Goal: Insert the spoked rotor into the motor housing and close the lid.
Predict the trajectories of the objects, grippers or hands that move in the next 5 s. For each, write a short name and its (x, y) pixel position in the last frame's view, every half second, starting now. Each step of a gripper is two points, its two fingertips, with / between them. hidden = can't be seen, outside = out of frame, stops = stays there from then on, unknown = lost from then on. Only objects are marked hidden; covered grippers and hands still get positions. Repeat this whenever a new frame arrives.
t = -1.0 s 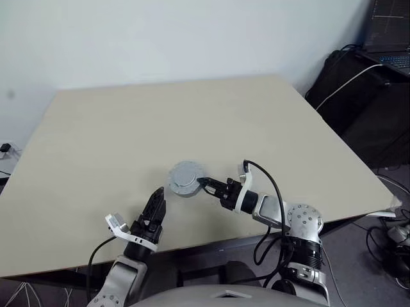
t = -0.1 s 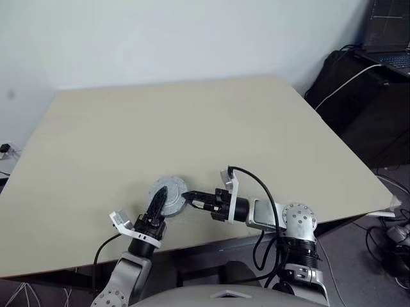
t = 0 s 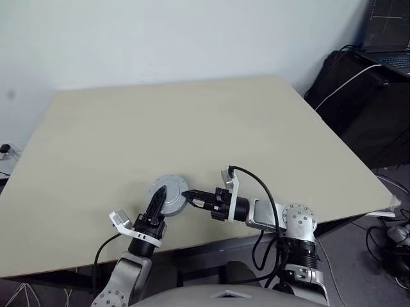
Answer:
grey round motor housing: (168, 195) (157, 182) (147, 169) (141, 164) (136, 162) (135, 169) (135, 168) stops
left gripper: (165, 185)/(166, 196) (154, 173)/(155, 184) (144, 161)/(145, 171) (138, 155)/(139, 165) (133, 152)/(135, 162) (135, 160)/(138, 170) (110, 193)/(143, 190) (111, 195)/(142, 192) (118, 193)/(147, 190) stops
right gripper: (181, 193)/(185, 198) (190, 194)/(201, 193) (198, 191)/(215, 185) (207, 192)/(226, 182) (214, 193)/(234, 180) (213, 193)/(233, 181) (216, 189)/(237, 179) (223, 183)/(247, 175) stops

